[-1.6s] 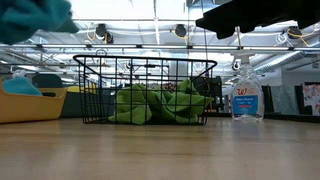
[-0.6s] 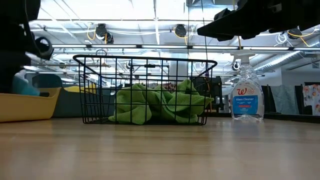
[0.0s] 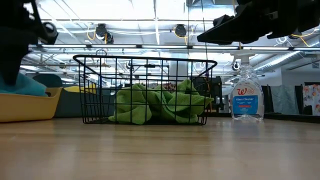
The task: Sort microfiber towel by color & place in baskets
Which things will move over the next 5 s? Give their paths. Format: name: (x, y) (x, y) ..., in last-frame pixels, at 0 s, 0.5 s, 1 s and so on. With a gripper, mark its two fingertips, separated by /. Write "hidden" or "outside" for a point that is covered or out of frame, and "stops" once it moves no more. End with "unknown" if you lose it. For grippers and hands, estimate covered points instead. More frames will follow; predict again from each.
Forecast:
teal microfiber towel: (14, 90) (18, 90) (21, 89) (22, 82) (21, 78) (19, 85) stops
robot's left gripper: (4, 81)/(9, 86) outside outside (21, 67)/(22, 67) (18, 57)/(21, 57) outside/(5, 63) (20, 61)/(24, 60) (15, 74)/(17, 74) (49, 39)/(51, 37) (129, 9)/(130, 9) (138, 24)/(138, 24)
robot's right gripper: (205, 36)/(198, 39) (207, 42)/(200, 44) (207, 42)/(200, 44) (208, 45)/(201, 46) (223, 39)/(214, 42) (228, 43)/(218, 46) (228, 43)/(218, 46) (228, 43)/(218, 46) (227, 43)/(217, 45) (217, 17)/(216, 18) (224, 34)/(223, 34)

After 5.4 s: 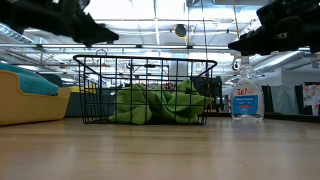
robot's left gripper: (120, 35)/(120, 35) (102, 43)/(102, 43) (97, 44)/(97, 44) (90, 37)/(90, 37) (83, 36)/(83, 36) (78, 38)/(78, 38) (76, 36)/(76, 36) (78, 36)/(78, 36) (80, 40)/(80, 40) stops
robot's right gripper: (228, 45)/(228, 45) (233, 56)/(233, 56) (236, 61)/(236, 61) (240, 56)/(240, 56) (245, 55)/(245, 55) (248, 51)/(248, 51) (251, 47)/(251, 47) (252, 47)/(252, 47) (254, 46)/(254, 46) (256, 48)/(256, 48) (255, 49)/(255, 49)

